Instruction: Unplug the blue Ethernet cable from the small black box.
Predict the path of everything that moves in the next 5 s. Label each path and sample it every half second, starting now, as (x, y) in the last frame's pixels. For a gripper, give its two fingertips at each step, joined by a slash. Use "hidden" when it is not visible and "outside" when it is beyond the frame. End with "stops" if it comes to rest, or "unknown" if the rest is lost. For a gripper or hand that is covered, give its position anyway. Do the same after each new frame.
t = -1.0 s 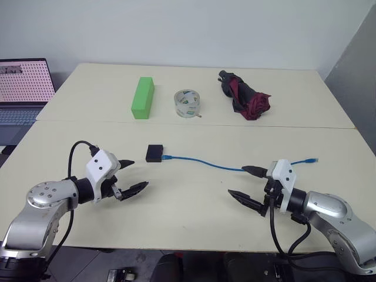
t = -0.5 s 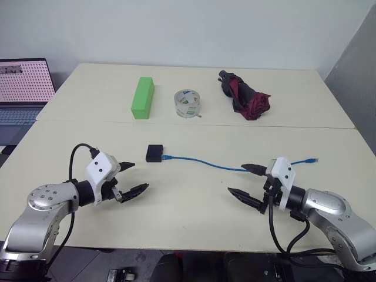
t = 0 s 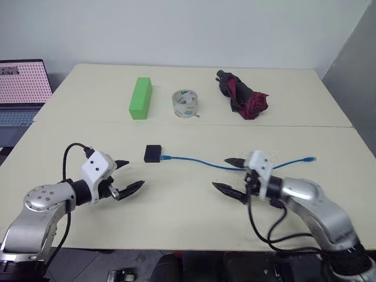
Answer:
small black box: (154, 153) (154, 153) (151, 154) (151, 158) (166, 159) (164, 161) (168, 163) (170, 164) (174, 167) (184, 171) (184, 171)
blue Ethernet cable: (239, 167) (239, 167) (236, 167) (234, 172) (250, 172) (251, 171) (253, 171) (254, 171) (258, 173) (264, 176) (264, 176)
left gripper: (129, 162)/(145, 182) (121, 157)/(138, 175) (122, 158)/(139, 175) (124, 159)/(140, 175) (143, 166)/(156, 176) (163, 164)/(173, 172) (170, 165)/(175, 169) (172, 166)/(176, 170) (176, 168)/(179, 173) (186, 170)/(188, 177) (186, 170)/(188, 177)
right gripper: (224, 160)/(212, 183) (186, 147)/(176, 168) (173, 155)/(169, 165) (169, 163)/(167, 166) (187, 162)/(187, 164) (188, 161)/(188, 163) (191, 162)/(191, 164) (194, 163)/(194, 169) (202, 165)/(201, 186) (199, 165)/(195, 182) (197, 168)/(194, 184)

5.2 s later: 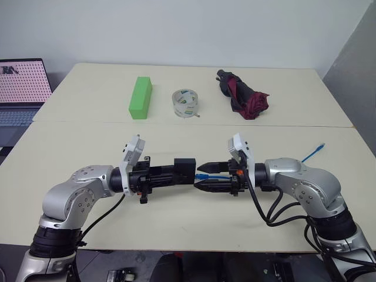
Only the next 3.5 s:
small black box: (184, 171) (185, 173) (187, 175) (184, 176) (179, 165) (170, 154) (159, 148) (148, 143)
blue Ethernet cable: (264, 176) (266, 178) (269, 181) (294, 180) (307, 176) stops
left gripper: (186, 170)/(189, 177) (187, 172)/(189, 179) (188, 174)/(190, 181) (185, 176)/(187, 182) (180, 164)/(183, 169) (169, 155)/(176, 161) (155, 155)/(168, 162) (140, 155)/(160, 163)
right gripper: (197, 169)/(193, 185) (198, 173)/(196, 183) (199, 177)/(199, 183) (231, 161)/(230, 165) (254, 146)/(245, 155) (248, 143)/(236, 159) (233, 144)/(221, 164) (217, 146)/(206, 169)

